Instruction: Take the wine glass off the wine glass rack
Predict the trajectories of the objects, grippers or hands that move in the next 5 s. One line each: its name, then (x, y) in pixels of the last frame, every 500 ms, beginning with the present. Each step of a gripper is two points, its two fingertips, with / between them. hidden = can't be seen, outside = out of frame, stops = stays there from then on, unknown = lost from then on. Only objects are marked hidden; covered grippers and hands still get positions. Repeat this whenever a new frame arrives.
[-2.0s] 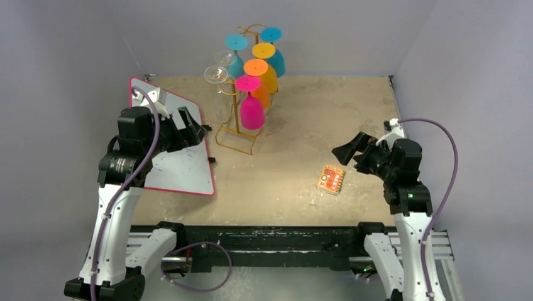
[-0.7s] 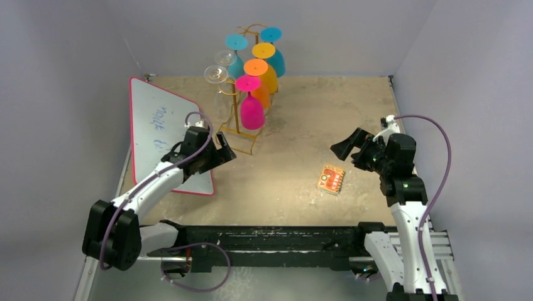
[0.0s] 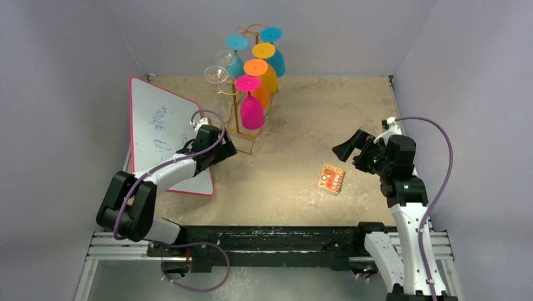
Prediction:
red-framed whiteboard: (170, 140) (161, 140) (158, 140) (154, 140) (142, 140) (136, 140) (132, 140) stops
pink wine glass: (251, 105) (251, 105) (251, 105) (251, 105) (251, 105) (251, 105) (251, 105) (251, 105) (252, 105) (254, 105) (261, 108)
robot's left gripper: (215, 158)/(233, 149) (199, 160)/(219, 150) (204, 154)/(225, 145) (201, 157)/(218, 149) (187, 157)/(205, 148) (185, 154)/(201, 143) (183, 154)/(200, 143) (195, 140)/(211, 130) (217, 140)/(229, 131) (221, 137)/(230, 130) (229, 148)/(236, 143)

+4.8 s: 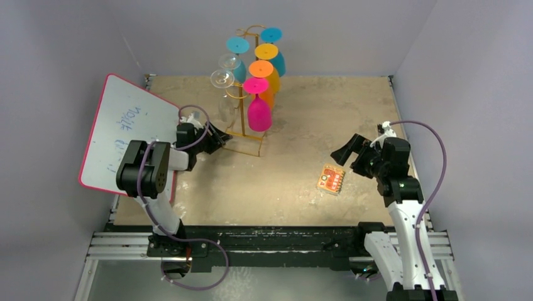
pink wine glass: (258, 106) (268, 112) stops
clear flute glass: (225, 98) (233, 107) stops
small orange notebook: (331, 179) (331, 179) (331, 179) (337, 182) (349, 190) (357, 192) (362, 193) (366, 193) (374, 195) stops
robot's left gripper: (225, 142)/(232, 137) (225, 157)/(235, 151) (207, 164)/(222, 153) (196, 161)/(214, 150) (187, 157)/(207, 147) (181, 157)/(203, 148) (180, 158)/(202, 148) (181, 158)/(203, 149) (181, 158)/(203, 149) (180, 158)/(203, 148) (175, 158)/(197, 146)
robot's right gripper: (333, 153)/(352, 162) (324, 141)/(338, 148) (305, 157)/(321, 166) (306, 164)/(325, 174) (318, 166)/(337, 178) (314, 176)/(333, 190) (341, 173)/(357, 191) (331, 172)/(350, 188) (347, 167)/(364, 184) (337, 113)/(354, 124) (296, 95)/(307, 102)

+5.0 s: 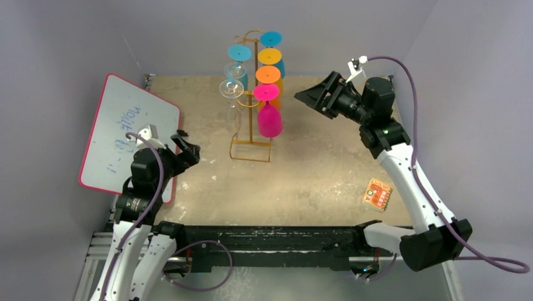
pink wine glass: (268, 112) (268, 112) (268, 111) (270, 108) (274, 103) (277, 101) (280, 103) (286, 106) (293, 124) (294, 143) (289, 156)
robot's left gripper: (175, 158)/(198, 147) (173, 159)/(195, 147) (173, 159)/(195, 147) (173, 159)/(195, 147) (173, 159)/(196, 147) (175, 159)/(197, 147) (180, 153)/(201, 143) (192, 147)/(211, 140) (205, 147)/(221, 143) (227, 165)/(240, 162) (253, 164)/(266, 162)
robot's right gripper: (297, 94)/(308, 101) (278, 95)/(288, 104) (274, 94)/(279, 100) (277, 93)/(277, 94) (279, 92)/(279, 92) (284, 90)/(284, 90) (287, 92)/(287, 92) (291, 95)/(291, 95) (301, 112)/(301, 112) (305, 148)/(305, 148) (299, 160)/(299, 160)

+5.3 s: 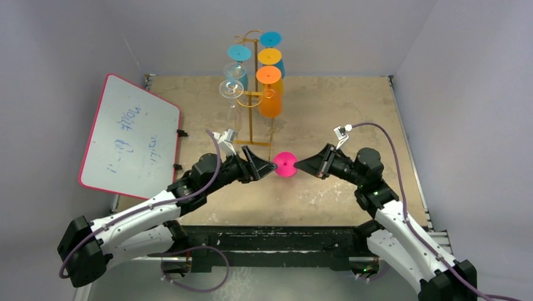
pink wine glass: (285, 165) (283, 167) (280, 168) (277, 169) (274, 176) (276, 179) (277, 182) (279, 183) (282, 182) stops
robot's left gripper: (265, 167)/(275, 165) (272, 168)/(278, 166) (279, 169)/(279, 169) (274, 171)/(275, 171) (271, 186)/(271, 187) (263, 192)/(263, 193) (263, 203)/(263, 204) (267, 206)/(266, 207) (266, 206)/(266, 208) (265, 206)/(265, 208) (262, 195)/(261, 210)
robot's right gripper: (295, 163)/(295, 163) (292, 166)/(292, 166) (291, 166)/(291, 166) (290, 166)/(292, 166) (309, 146)/(316, 147) (303, 150)/(316, 152) (304, 144)/(312, 143) (292, 155)/(293, 155) (287, 164)/(287, 164) (289, 165)/(289, 165) (290, 170)/(290, 170)

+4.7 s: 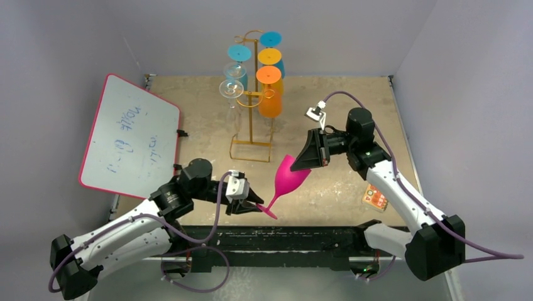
pink wine glass: (286, 183) (285, 182) (303, 167) (327, 149) (333, 141) (329, 136) (327, 132) (327, 129) stops
robot's left gripper: (264, 203)/(263, 209) (262, 191)/(261, 213) (243, 169)/(253, 191) (194, 155)/(219, 154) (168, 157)/(194, 148) (172, 158)/(199, 150) stops
robot's right gripper: (290, 168)/(290, 168) (289, 170)/(289, 170) (298, 159)/(298, 159) (330, 137)/(330, 137) (329, 128)/(329, 128) (323, 125)/(323, 125) (319, 119)/(319, 119) (315, 117)/(322, 116) (307, 90)/(317, 91) (277, 70)/(285, 73) (273, 67)/(280, 74)

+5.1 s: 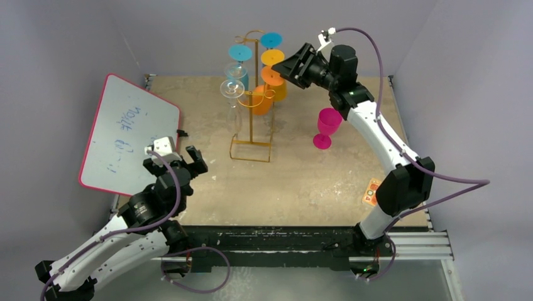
orange wine glass: (266, 92) (266, 92) (268, 93) (270, 93) (270, 93) (274, 92) (281, 85) (288, 84) (297, 96) (298, 128) (292, 158)
robot's left gripper: (171, 158)/(198, 150) (172, 158)/(199, 150) (173, 158)/(200, 150) (172, 158)/(200, 151) (172, 157)/(200, 150) (173, 157)/(200, 150) (173, 157)/(201, 151) (174, 157)/(201, 151) (174, 160)/(200, 151) (204, 163)/(223, 154) (240, 165)/(253, 159)
robot's right gripper: (273, 67)/(281, 74) (274, 67)/(282, 73) (273, 63)/(281, 69) (284, 61)/(295, 67) (275, 74)/(281, 78) (276, 75)/(278, 76) (280, 71)/(280, 71) (290, 71)/(290, 71) (299, 85)/(299, 85) (301, 132)/(301, 132) (296, 159)/(296, 159)

